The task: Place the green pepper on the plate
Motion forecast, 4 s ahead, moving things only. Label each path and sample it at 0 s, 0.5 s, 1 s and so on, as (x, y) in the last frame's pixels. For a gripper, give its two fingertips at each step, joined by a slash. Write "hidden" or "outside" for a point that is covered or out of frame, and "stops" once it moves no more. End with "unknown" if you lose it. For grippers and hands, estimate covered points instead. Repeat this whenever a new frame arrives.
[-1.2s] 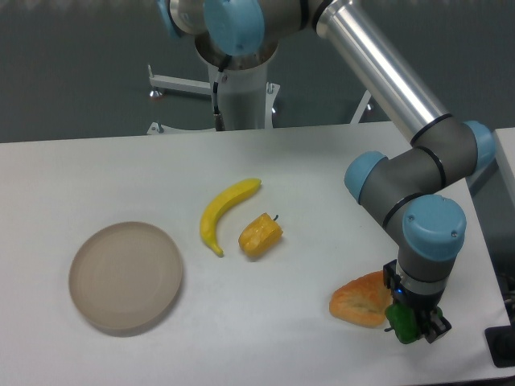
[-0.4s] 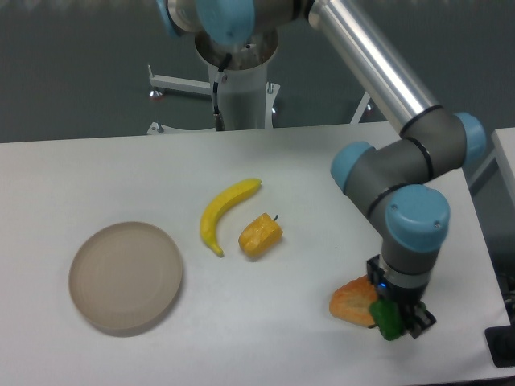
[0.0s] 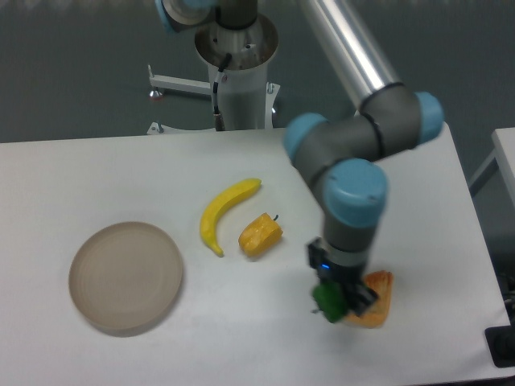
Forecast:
green bell pepper: (332, 299) (241, 265) (160, 251) (127, 260) (120, 268) (120, 271) stops
gripper: (350, 311)/(330, 290) (252, 269)/(231, 253) (175, 253)/(151, 241) (136, 266)/(113, 257) (131, 272)/(108, 263) (131, 278)/(108, 269) (132, 280)/(109, 270) (138, 275)/(98, 258) (194, 264)/(153, 246)

